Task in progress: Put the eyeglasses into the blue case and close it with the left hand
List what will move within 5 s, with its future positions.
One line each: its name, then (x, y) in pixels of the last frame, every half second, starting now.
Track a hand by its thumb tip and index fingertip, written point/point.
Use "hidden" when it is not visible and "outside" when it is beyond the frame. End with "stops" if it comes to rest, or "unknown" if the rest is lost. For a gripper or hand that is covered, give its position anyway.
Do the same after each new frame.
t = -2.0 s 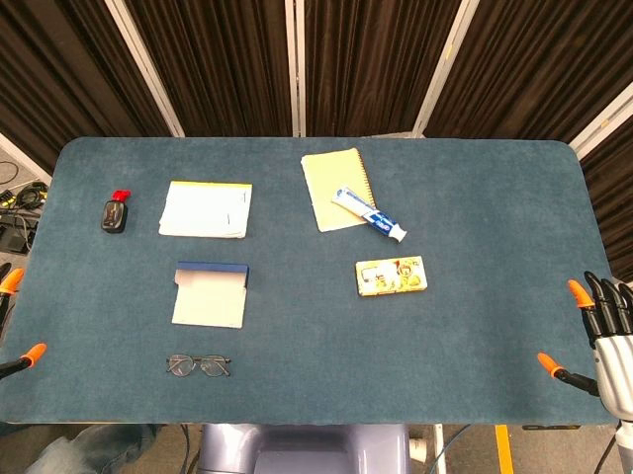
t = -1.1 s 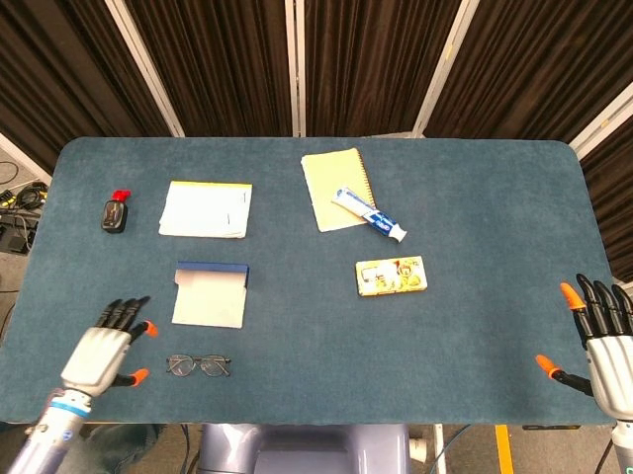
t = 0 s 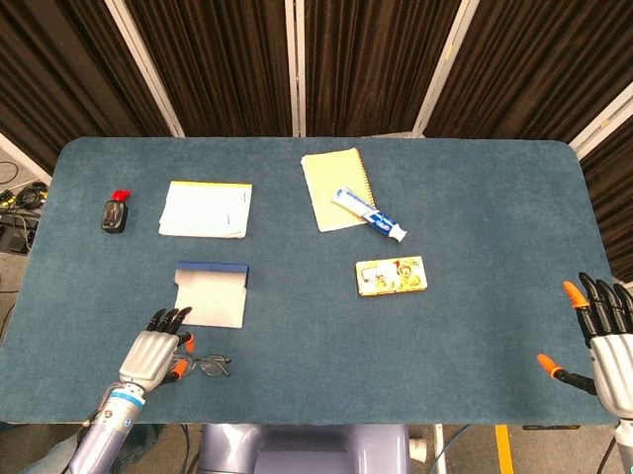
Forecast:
wire-rimmed eyeglasses: (199, 365) (199, 365) (199, 365) (195, 365) (200, 329) (206, 297) (209, 286) (212, 283) (212, 283) (215, 279) (221, 274)
left robot hand: (184, 361)/(190, 350) (193, 363)/(197, 355) (196, 364)/(198, 358) (194, 361)/(195, 359) (197, 329)/(198, 325) (203, 297)/(204, 293) (206, 290)/(208, 266) (207, 294)/(211, 238) (209, 289)/(215, 232) (214, 279)/(221, 224) (221, 272)/(228, 217)

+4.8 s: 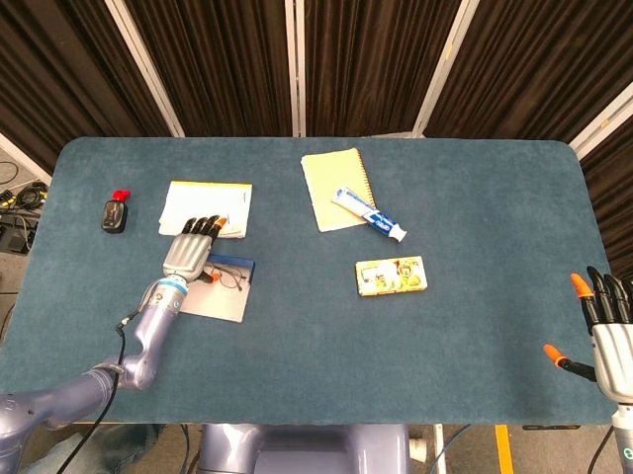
wire-rimmed eyeglasses: (219, 275) (225, 273) (226, 272) (226, 272) (226, 272) (226, 272) (226, 272) (226, 272) (228, 267) (229, 261) (229, 261)
blue glasses case: (214, 286) (216, 285) (218, 284) (218, 284) (218, 284) (218, 284) (218, 284) (218, 284) (220, 276) (223, 269) (223, 269)
left robot hand: (219, 274)/(225, 219) (226, 269)/(232, 214) (228, 267)/(233, 212) (215, 295)/(228, 237) (209, 312)/(225, 256) (209, 316)/(225, 262) (209, 316)/(225, 263) (210, 316)/(226, 263) (211, 306)/(226, 258) (211, 294)/(224, 251) (211, 296)/(224, 263)

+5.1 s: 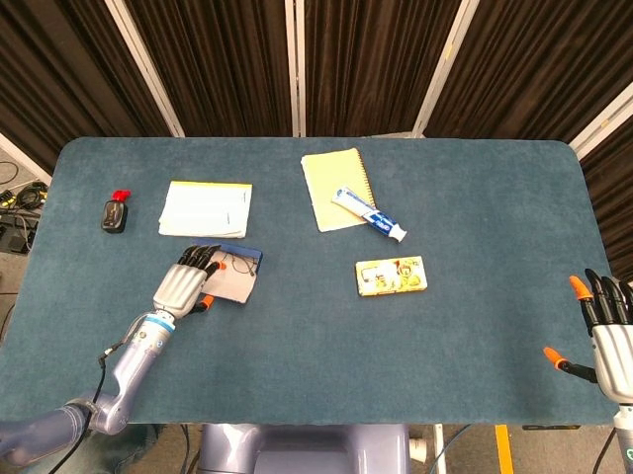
wire-rimmed eyeglasses: (229, 262) (226, 272) (214, 302) (210, 315) hidden hidden hidden hidden hidden hidden hidden
blue glasses case: (223, 270) (219, 278) (209, 305) (205, 317) (206, 317) (206, 315) (206, 315) (206, 315) (200, 324) (196, 328) (196, 329)
left robot hand: (212, 296)/(224, 267) (202, 301)/(206, 295) (188, 324)/(192, 319) (190, 325)/(193, 320) (198, 313)/(202, 308) (202, 311)/(211, 273) (198, 325)/(216, 264) (198, 336)/(215, 292) (195, 340)/(208, 308) (194, 342)/(204, 315) (188, 337)/(206, 282)

